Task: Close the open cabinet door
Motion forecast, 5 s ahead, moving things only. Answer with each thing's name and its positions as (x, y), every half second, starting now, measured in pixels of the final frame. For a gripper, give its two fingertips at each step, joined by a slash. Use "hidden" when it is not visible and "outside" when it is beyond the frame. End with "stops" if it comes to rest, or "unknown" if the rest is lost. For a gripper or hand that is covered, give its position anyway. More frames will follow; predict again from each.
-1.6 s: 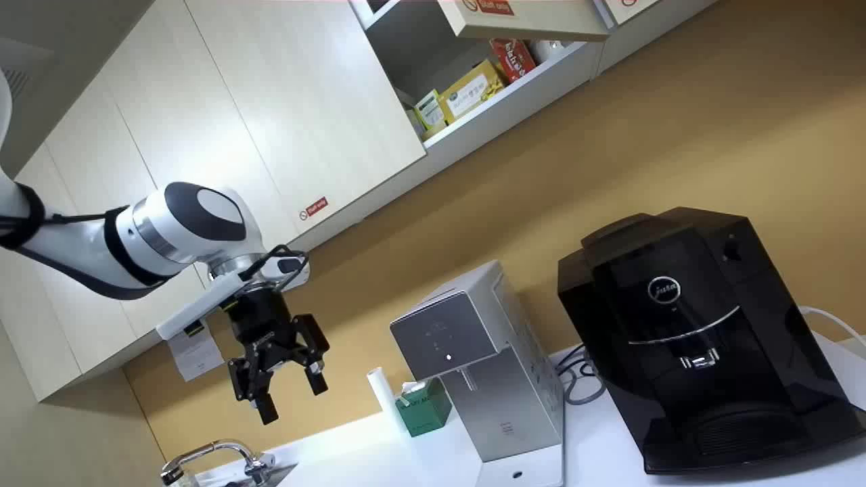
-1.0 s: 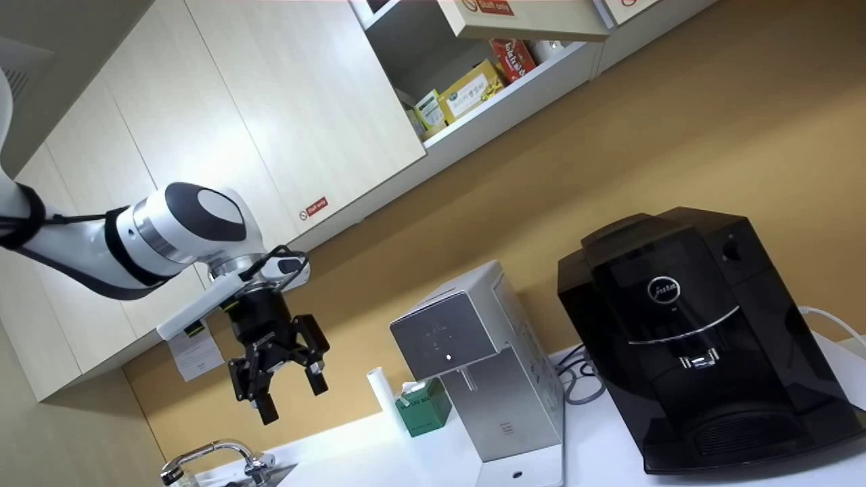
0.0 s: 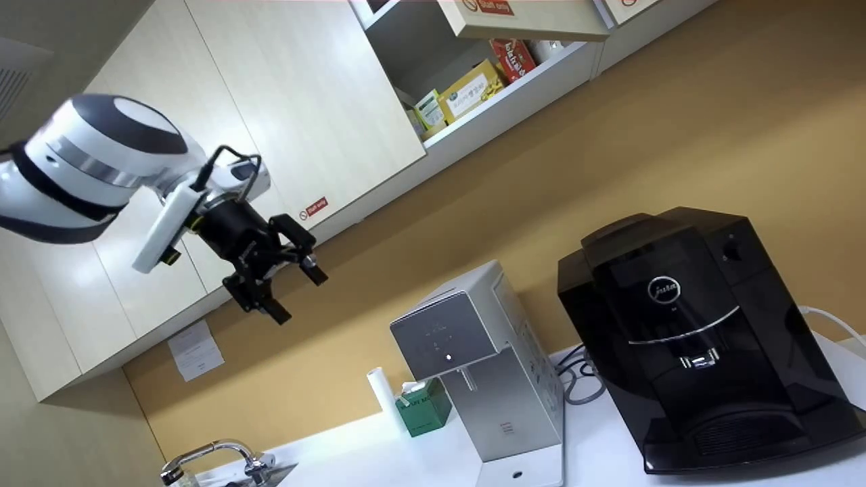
gripper: (323, 285)/(288, 321) (316, 244)/(286, 280) (366, 150)/(343, 192) (374, 58)/(354, 112) (414, 4)/(394, 68) outside/(402, 22) outside/(415, 27) outside/(422, 18) outside/(420, 22) outside/(424, 21) outside/(434, 13)

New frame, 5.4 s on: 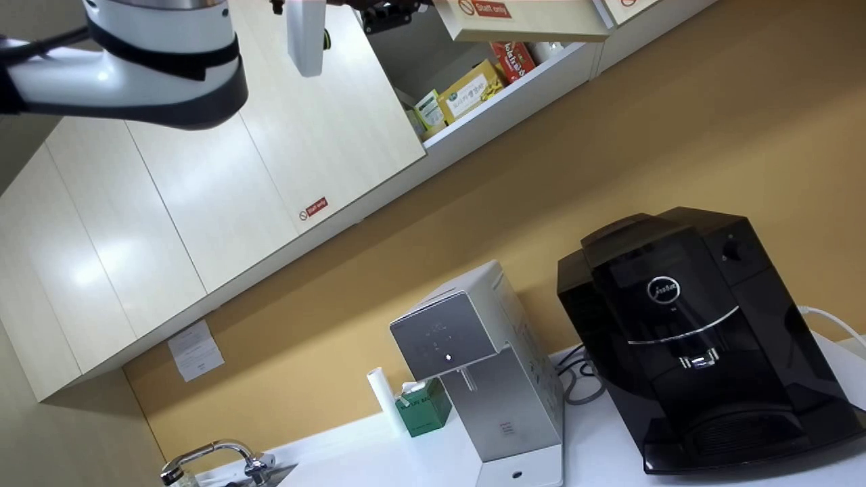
light wood cabinet door: (522, 19) (510, 23) (494, 31) (479, 38) (472, 42) (470, 44) stops
gripper: outside outside/(439, 12) (427, 30)/(423, 44) (416, 61)/(414, 72) (413, 79)/(412, 87) (412, 88)/(413, 96) (413, 89)/(413, 96) (423, 96)/(422, 101) (424, 102)/(424, 106) (426, 105)/(427, 108) (428, 107)/(428, 112)

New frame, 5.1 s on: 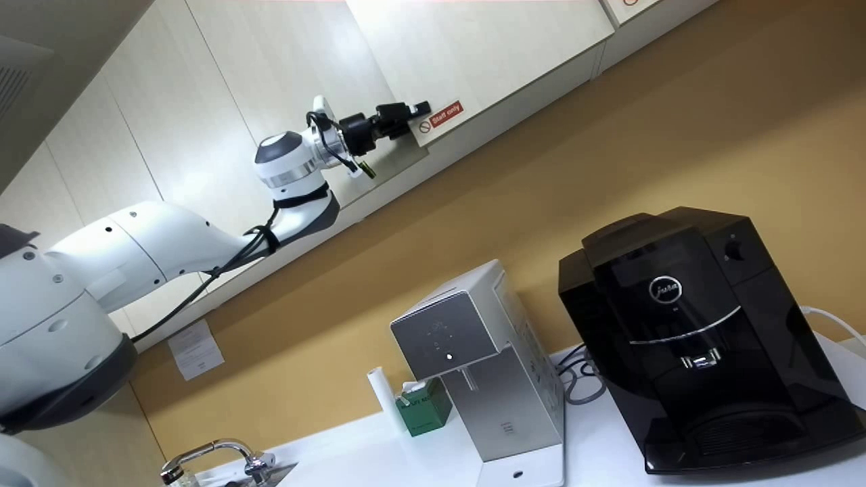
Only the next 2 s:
gripper: (428, 108)/(429, 112) (428, 108)/(429, 113) (431, 94)/(429, 108) (427, 88)/(419, 111) (427, 92)/(411, 117)

